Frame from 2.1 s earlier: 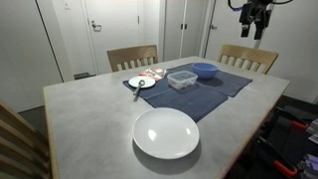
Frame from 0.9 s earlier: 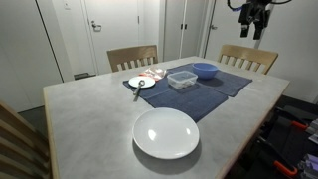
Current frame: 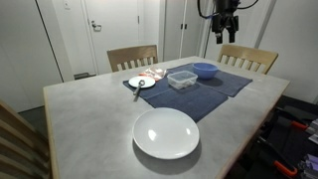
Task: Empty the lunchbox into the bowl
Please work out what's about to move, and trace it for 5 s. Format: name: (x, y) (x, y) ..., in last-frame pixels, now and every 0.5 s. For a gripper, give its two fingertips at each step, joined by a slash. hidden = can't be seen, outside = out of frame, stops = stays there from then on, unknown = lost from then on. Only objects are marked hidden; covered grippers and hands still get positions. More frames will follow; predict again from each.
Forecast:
gripper: (231, 43)/(220, 44) (216, 45)/(204, 47) (205, 51)/(193, 55) (194, 57)/(184, 61) (189, 59)/(180, 64) (186, 61)/(177, 66) (184, 68)/(172, 72) (182, 73)/(170, 77) (179, 76)/(166, 79) (178, 80)/(165, 83) (174, 81)/(167, 83)

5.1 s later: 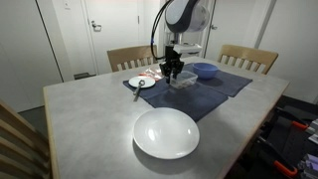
clear plastic lunchbox: (182, 80) (182, 80) (184, 80) (185, 76) (186, 68) (187, 59) (192, 52) (196, 47) (198, 46) (201, 45) (205, 41)
small food pieces: (183, 85) (182, 85) (185, 85) (186, 81) (186, 72) (187, 63) (192, 56) (196, 51) (199, 50) (202, 50) (205, 47)
gripper: (174, 81)/(168, 83) (171, 82)/(170, 82) (175, 81)/(174, 81) (177, 77)/(176, 77) (178, 68)/(177, 69) (181, 58)/(180, 59) (185, 48)/(185, 48) (195, 42)/(194, 42) (196, 42)/(195, 42) (197, 43)/(196, 42) (205, 37)/(205, 37)

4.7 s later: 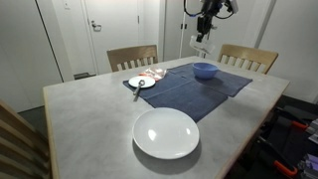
clear plastic lunchbox: (202, 45) (206, 39) (208, 39) (208, 40) (207, 42) (207, 43) (208, 44) (209, 43) (208, 41) (210, 41) (212, 42)
small food pieces: (203, 50) (206, 45) (206, 47) (205, 50) (204, 52) (202, 54) (202, 55) (203, 53) (202, 53) (203, 56) (203, 60)
gripper: (199, 42)/(199, 42) (207, 34)/(206, 33) (209, 32)/(209, 31) (210, 33)/(210, 33) (211, 35)/(211, 34) (211, 36)/(212, 35) (215, 38)/(215, 37) (219, 36)/(219, 35) (219, 35)/(220, 34) (222, 35)/(223, 34) (224, 36)/(225, 36)

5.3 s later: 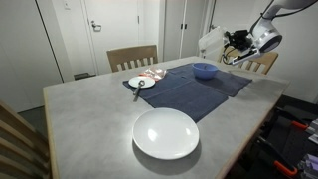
clear plastic lunchbox: (213, 42) (214, 39) (215, 38) (215, 39) (211, 41) (202, 42) (193, 45) (187, 54) (187, 65) (192, 72) (193, 73)
gripper: (224, 36)/(226, 35) (227, 34)/(228, 33) (229, 33)/(230, 33) (228, 34)/(230, 33) (223, 35)/(224, 34) (212, 33)/(213, 32) (199, 35)/(200, 34) (186, 44)/(186, 43) (185, 58)/(184, 57) (189, 72)/(189, 72) (187, 73)/(187, 73)

